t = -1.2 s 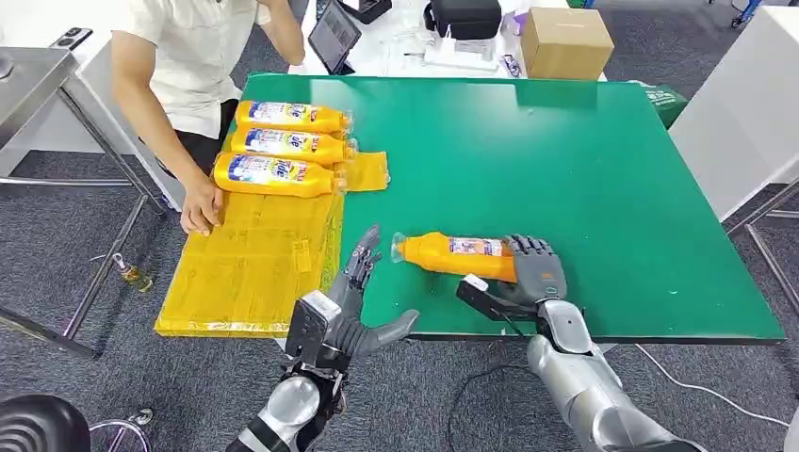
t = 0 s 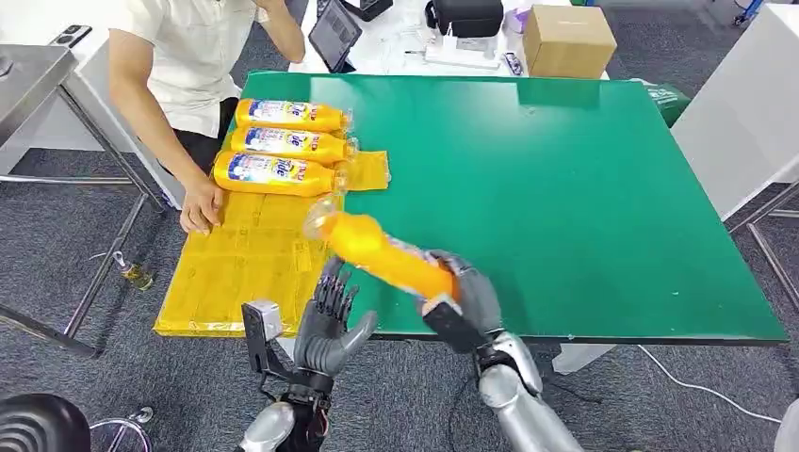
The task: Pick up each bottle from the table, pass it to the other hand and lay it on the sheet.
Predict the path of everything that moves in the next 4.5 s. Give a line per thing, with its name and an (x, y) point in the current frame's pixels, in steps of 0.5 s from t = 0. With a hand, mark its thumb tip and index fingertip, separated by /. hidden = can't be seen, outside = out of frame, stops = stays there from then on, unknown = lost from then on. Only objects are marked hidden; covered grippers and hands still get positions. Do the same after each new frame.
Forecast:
orange juice bottle: (385, 256) (353, 270) (324, 280) (305, 276) (299, 266) (302, 251) (303, 248) (303, 254) (300, 258) (292, 261)
left robot hand: (373, 315)/(335, 258) (368, 304)/(329, 249) (359, 292)/(321, 241) (333, 282)/(306, 244) (315, 275)/(294, 240) (302, 270)/(286, 232) (297, 274)/(288, 227) (297, 283)/(298, 226) (308, 288)/(316, 222) (335, 286)/(348, 215)
right robot hand: (426, 303)/(431, 252) (396, 317)/(401, 265) (370, 331)/(376, 275) (363, 343)/(370, 268) (393, 337)/(416, 246) (447, 318)/(497, 215) (457, 311)/(509, 206) (438, 312)/(475, 212) (424, 315)/(453, 220) (419, 323)/(448, 228)

